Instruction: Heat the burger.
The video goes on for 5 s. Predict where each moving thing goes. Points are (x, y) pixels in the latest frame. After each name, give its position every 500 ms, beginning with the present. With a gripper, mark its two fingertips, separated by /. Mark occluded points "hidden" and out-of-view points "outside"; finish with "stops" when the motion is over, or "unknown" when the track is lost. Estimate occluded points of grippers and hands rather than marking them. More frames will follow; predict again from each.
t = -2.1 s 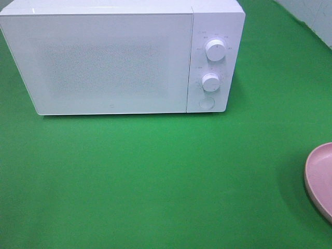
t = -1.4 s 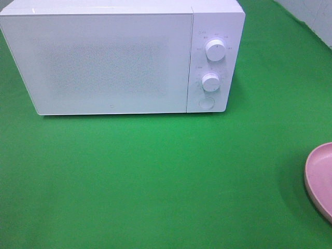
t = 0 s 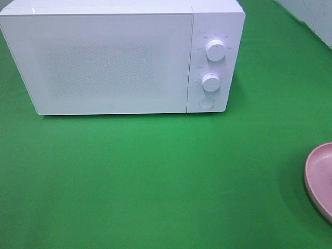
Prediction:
black robot gripper: outside outside (308, 86)/(310, 79) (291, 99)/(293, 88) (263, 111)/(266, 103) (235, 124)/(238, 117) (230, 120)/(233, 115) (239, 118)/(240, 112) (243, 124)/(242, 118) (236, 136)/(234, 130) (226, 130)/(225, 125)

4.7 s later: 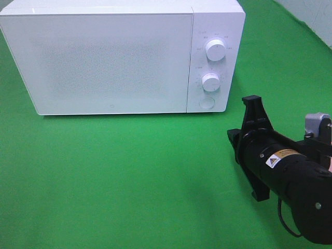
white microwave door: (103, 64) (103, 64) (103, 64) (103, 64) (103, 64) (103, 64) (103, 64) (102, 65) (93, 81) (67, 109) (48, 120)
black robot gripper: (231, 138)/(230, 132) (223, 125)/(221, 120) (217, 118)/(215, 113) (213, 109)/(212, 105) (211, 108)/(210, 103) (209, 106)/(208, 102) stops

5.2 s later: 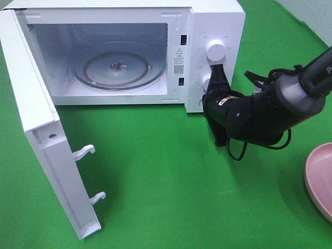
black robot gripper: (208, 104)/(207, 100) (203, 114)/(203, 109) (200, 123)/(199, 118) (207, 141)/(206, 136) (240, 164)/(238, 159) (270, 174)/(273, 167) (289, 176)/(301, 167) (300, 180)/(317, 170) (297, 186)/(315, 179) (286, 198)/(306, 185) (281, 203)/(327, 192)

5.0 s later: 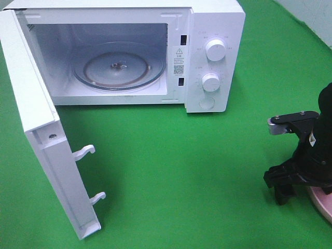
pink plate: (327, 181) (327, 181) (329, 180) (331, 179) hidden hidden hidden (331, 166) (329, 164) (324, 161) (314, 157)
burger: hidden hidden hidden hidden hidden hidden hidden hidden hidden (329, 152) (325, 143)
black robot gripper: (281, 203)/(327, 192) (297, 199)/(322, 191) (311, 198)/(321, 191) (319, 201)/(326, 193) (326, 202)/(331, 195) (327, 207)/(331, 199) (329, 208)/(331, 200) (329, 208)/(331, 200) (328, 207)/(329, 197) (326, 203)/(326, 192) (323, 196)/(322, 185)

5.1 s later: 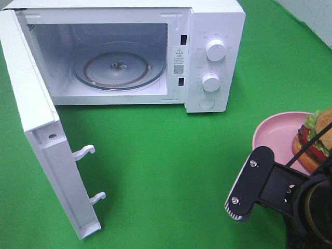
pink plate: (312, 156) (295, 150) (274, 143) (248, 140) (214, 152) (197, 155) (189, 153) (184, 148) (179, 139) (168, 128) (156, 118)
burger: (324, 141) (309, 130) (287, 122) (256, 115) (214, 120) (194, 122) (184, 121) (180, 116) (174, 108) (164, 98) (153, 90)
black robot gripper: (323, 195)/(322, 183) (310, 189)/(308, 176) (289, 183)/(288, 171) (267, 181)/(267, 168) (243, 187)/(243, 175) (234, 186)/(234, 174) (231, 182)/(231, 171) (231, 174)/(231, 163) (228, 164)/(228, 153) (216, 150)/(216, 140) (200, 137)/(200, 127)

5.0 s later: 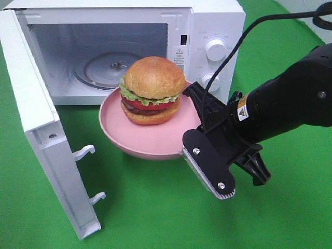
pink plate: (156, 118) (143, 112) (132, 105) (125, 99) (119, 92) (114, 86) (112, 80) (114, 74) (116, 68) (117, 65) (115, 65)
burger: (153, 90) (139, 84) (128, 79) (122, 74) (117, 70) (114, 64) (113, 57) (115, 53) (117, 48) (118, 45) (118, 45)
black robot gripper: (200, 137)/(200, 127) (182, 129)/(182, 119) (167, 121)/(167, 112) (156, 114)/(156, 104) (145, 106)/(145, 96) (136, 99)/(136, 89) (131, 91)/(131, 83) (130, 87)/(130, 78) (130, 82)/(130, 74) (129, 78)/(129, 71) (128, 76)/(128, 68)

